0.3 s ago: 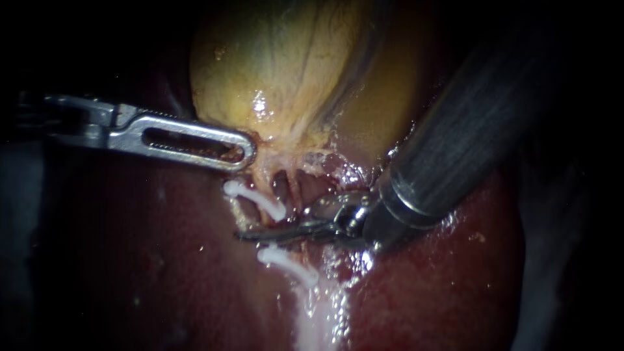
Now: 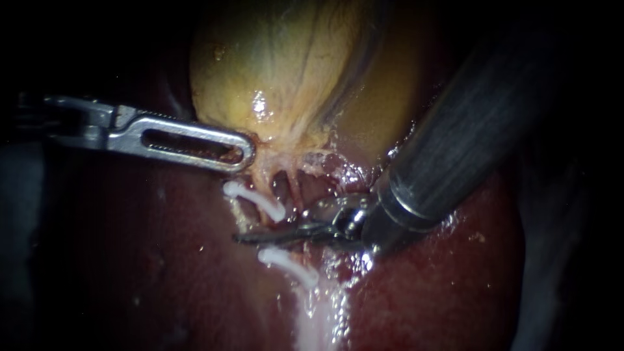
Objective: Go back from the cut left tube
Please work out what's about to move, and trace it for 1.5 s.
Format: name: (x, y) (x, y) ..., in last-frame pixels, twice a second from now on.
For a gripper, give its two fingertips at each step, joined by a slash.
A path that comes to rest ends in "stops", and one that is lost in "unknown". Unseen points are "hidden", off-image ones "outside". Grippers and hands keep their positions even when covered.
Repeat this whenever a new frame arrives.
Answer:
right gripper: (234, 237)/(233, 240) (240, 227)/(234, 263) (280, 245)/(283, 286) (358, 196)/(367, 248)

